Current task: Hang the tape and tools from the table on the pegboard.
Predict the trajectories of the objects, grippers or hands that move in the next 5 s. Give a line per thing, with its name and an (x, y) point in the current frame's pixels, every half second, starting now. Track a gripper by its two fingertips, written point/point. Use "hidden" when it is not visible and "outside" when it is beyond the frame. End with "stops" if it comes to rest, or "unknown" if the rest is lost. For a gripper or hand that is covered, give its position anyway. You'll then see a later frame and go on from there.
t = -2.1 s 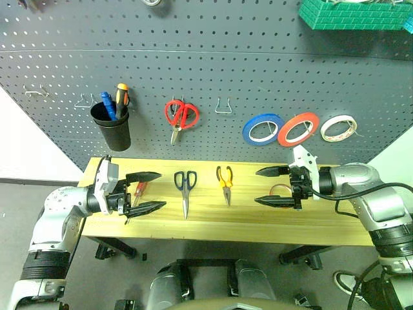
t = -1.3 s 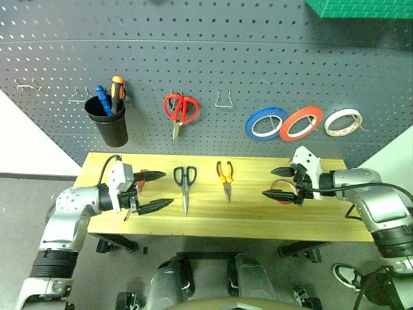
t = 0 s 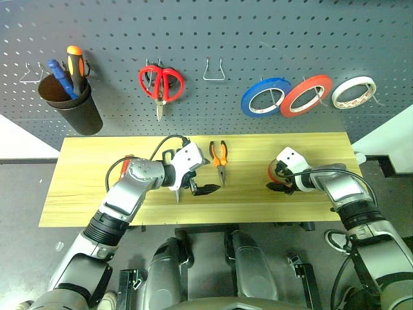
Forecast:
thin red tape roll: (281, 172) (278, 173) (290, 158) (304, 124) (295, 113) (274, 114) (274, 116) (275, 118) (294, 114) (312, 107) (326, 100)
orange-handled pliers: (219, 161) (219, 161) (217, 163) (213, 168) (208, 172) (205, 174) (206, 175) (208, 176) (215, 170) (220, 163) (224, 157)
blue-handled scissors: (176, 172) (175, 172) (173, 174) (171, 179) (166, 185) (163, 187) (165, 187) (168, 187) (173, 180) (176, 172) (179, 165)
red-handled screwdriver: (122, 179) (122, 179) (120, 182) (118, 192) (115, 197) (112, 202) (114, 203) (115, 203) (119, 192) (121, 181) (123, 172)
left gripper: (210, 162)/(221, 187) (203, 172)/(213, 196) (201, 166)/(208, 194) (194, 145)/(201, 174) (200, 124)/(207, 156) (203, 117)/(214, 147) (192, 134)/(204, 161) (172, 165)/(185, 185) (169, 163)/(184, 180) (167, 158)/(185, 173) (165, 153)/(184, 166)
right gripper: (276, 169)/(266, 185) (274, 176)/(270, 183) (284, 168)/(280, 173) (295, 137)/(291, 143) (288, 122)/(283, 130) (274, 114)/(263, 131) (271, 133)/(258, 152) (243, 157)/(228, 172) (238, 154)/(221, 166) (236, 150)/(219, 158) (233, 147)/(216, 152)

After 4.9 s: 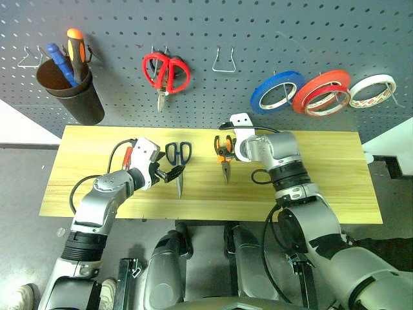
thin red tape roll: (327, 101) (326, 99) (328, 100) (319, 106) hidden (292, 122) hidden hidden hidden (300, 126) (308, 126)
orange-handled pliers: (225, 157) (224, 156) (226, 156) (235, 157) (232, 103) (221, 53) (216, 66) (215, 83) (216, 91) (219, 90) (227, 88)
blue-handled scissors: (179, 165) (179, 164) (180, 163) (179, 168) (179, 176) (176, 181) (176, 182) (177, 184) (178, 184) (180, 184) (185, 182)
red-handled screwdriver: (123, 172) (123, 170) hidden (123, 180) (127, 183) (126, 189) (127, 190) (127, 191) (128, 191) (130, 191) hidden
left gripper: (166, 154)/(185, 167) (162, 150)/(181, 163) (159, 152)/(179, 166) (157, 150)/(174, 169) (143, 136)/(159, 158) (136, 106)/(154, 130) (134, 110)/(153, 132) (134, 112)/(153, 135) (134, 121)/(154, 141) (134, 139)/(157, 153) (153, 159)/(176, 166)
right gripper: (235, 146)/(217, 151) (227, 152)/(211, 155) (228, 154)/(220, 157) (234, 158)/(228, 161) (230, 108)/(225, 113) (218, 56)/(210, 59) (217, 59)/(202, 64) (222, 64)/(198, 72) (225, 79)/(203, 92) (226, 119)/(215, 143) (235, 148)/(229, 175)

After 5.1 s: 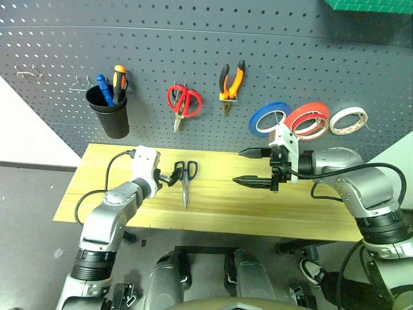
thin red tape roll: (310, 127) (321, 110) (326, 104) (325, 103) (326, 104) (329, 107) (320, 118) (302, 130) (297, 133) stops
orange-handled pliers: (230, 88) (233, 65) (235, 54) (234, 54) (234, 53) (236, 56) (234, 74) (228, 90) (224, 95) stops
blue-handled scissors: (186, 181) (184, 169) (183, 165) (178, 165) (174, 164) (176, 156) (172, 135) (168, 99) (171, 104) (177, 120) (178, 117)
red-handled screwdriver: hidden (131, 173) (128, 170) (128, 170) (127, 170) (128, 170) hidden (136, 189) (134, 192) (133, 194) hidden
left gripper: (159, 163)/(182, 169) (169, 174)/(191, 176) (174, 174)/(192, 175) (174, 172)/(180, 172) (171, 173)/(177, 173) (171, 170)/(176, 172) (167, 152)/(172, 156) (165, 121)/(171, 126) (168, 124)/(173, 128) (173, 136)/(178, 139) (168, 132)/(179, 137)
right gripper: (238, 153)/(232, 179) (242, 152)/(239, 177) (247, 150)/(244, 175) (250, 151)/(246, 176) (250, 145)/(245, 170) (246, 134)/(244, 162) (250, 108)/(248, 141) (257, 95)/(254, 129) (261, 93)/(256, 126) (263, 94)/(259, 127) (264, 95)/(259, 127)

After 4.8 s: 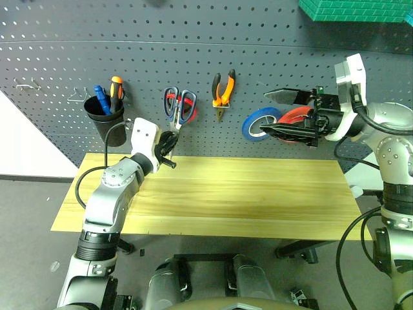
thin red tape roll: (295, 132) (295, 132) (305, 132) (314, 132) (325, 119) (335, 108) (338, 106) (340, 107) (324, 118) (311, 127) (303, 130)
orange-handled pliers: (222, 95) (222, 95) (230, 96) (237, 94) (243, 75) (246, 57) (246, 53) (249, 54) (244, 70) (235, 84) (228, 91)
blue-handled scissors: (177, 117) (178, 118) (185, 119) (191, 117) (189, 99) (187, 86) (187, 83) (188, 84) (188, 96) (186, 108) (183, 114)
red-handled screwdriver: hidden (134, 194) (139, 191) (143, 187) (139, 177) (135, 170) (136, 171) (141, 173) (146, 132) (126, 62) (109, 41)
left gripper: (174, 132)/(178, 135) (160, 132)/(179, 139) (136, 150)/(159, 156) (113, 165)/(138, 167) (121, 160)/(145, 162) (128, 158)/(149, 159) (133, 162)/(143, 162) (146, 160)/(152, 163) (152, 118)/(159, 122) (131, 45)/(139, 48) (110, 24)/(120, 27)
right gripper: (263, 94)/(259, 127) (265, 96)/(259, 127) (239, 125)/(235, 154) (216, 150)/(214, 176) (220, 147)/(216, 170) (226, 146)/(220, 168) (231, 143)/(225, 165) (237, 132)/(233, 156) (256, 105)/(254, 132) (265, 83)/(261, 113) (267, 78)/(261, 109)

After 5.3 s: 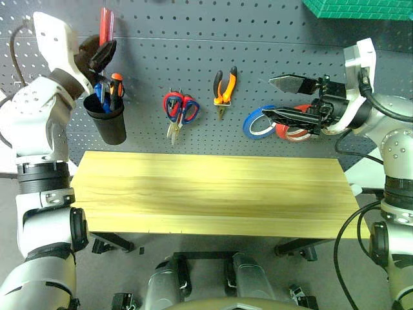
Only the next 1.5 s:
red-handled screwdriver: (105, 54) (102, 85) (109, 103) (119, 105)
left gripper: (103, 36)/(116, 41) (88, 54)/(115, 66) (96, 87)/(127, 107) (123, 126)/(145, 150)
right gripper: (269, 81)/(261, 111) (269, 83)/(261, 116) (264, 94)/(258, 126) (257, 109)/(254, 139)

